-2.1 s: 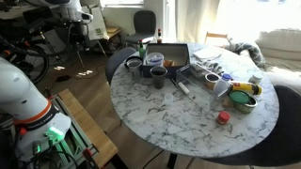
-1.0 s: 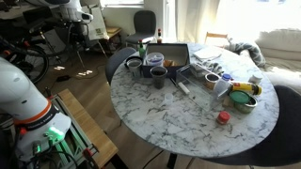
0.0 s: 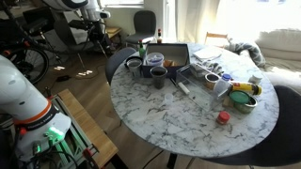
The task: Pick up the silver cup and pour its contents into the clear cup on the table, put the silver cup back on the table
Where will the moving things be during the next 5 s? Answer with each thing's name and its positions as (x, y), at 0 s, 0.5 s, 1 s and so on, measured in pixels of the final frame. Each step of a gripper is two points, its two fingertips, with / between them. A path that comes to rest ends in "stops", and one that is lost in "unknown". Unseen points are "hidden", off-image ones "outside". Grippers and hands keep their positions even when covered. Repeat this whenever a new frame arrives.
silver cup: (135, 68) (135, 68) (135, 68) (135, 68) (135, 68) (135, 68) (133, 65) (130, 61) (131, 59) (133, 59) (135, 59)
gripper: (108, 52)/(98, 50) (121, 56)/(112, 53) (128, 59)/(119, 57) (131, 61)/(123, 59) (132, 65)/(126, 63) (132, 66)/(130, 66) (130, 63)/(130, 63) (125, 58)/(125, 58) (125, 57)/(124, 57) (128, 56)/(127, 55) (130, 55)/(130, 54)

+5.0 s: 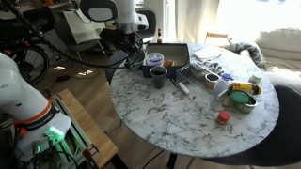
silver cup: (135, 59) (141, 55) (147, 52) hidden hidden (147, 49) stops
gripper: (130, 55)/(130, 54) (138, 51)/(137, 50) (140, 45)/(139, 44) (143, 46)/(143, 46) (146, 50)/(146, 49) (147, 54)/(147, 53) (148, 52)/(148, 52) (148, 50)/(148, 50) stops

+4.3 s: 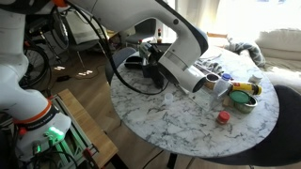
silver cup: (148, 50) (148, 49) (148, 48) (148, 48) (148, 46) (148, 45) (147, 43) (146, 42) (145, 41) hidden hidden
gripper: (148, 51)/(148, 50) (149, 50)/(149, 50) (150, 49)/(149, 49) (149, 48)/(149, 48) (150, 48)/(150, 48) (150, 47)/(150, 46) (148, 44)/(148, 44) (147, 41)/(147, 40) (148, 41)/(148, 41) (135, 36)/(135, 35) (124, 34)/(123, 33)

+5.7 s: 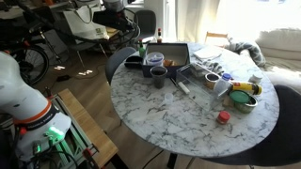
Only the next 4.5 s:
silver cup: (128, 36) (128, 41) (127, 52) (129, 59) (131, 62) (134, 64) stops
gripper: (123, 32)/(123, 32) (122, 36)/(121, 36) (120, 49)/(120, 49) (124, 57)/(123, 57) (127, 60)/(127, 60) (129, 60)/(129, 61) (130, 63)/(129, 63) (132, 58)/(125, 58) (127, 52)/(116, 51) (127, 51)/(115, 50)

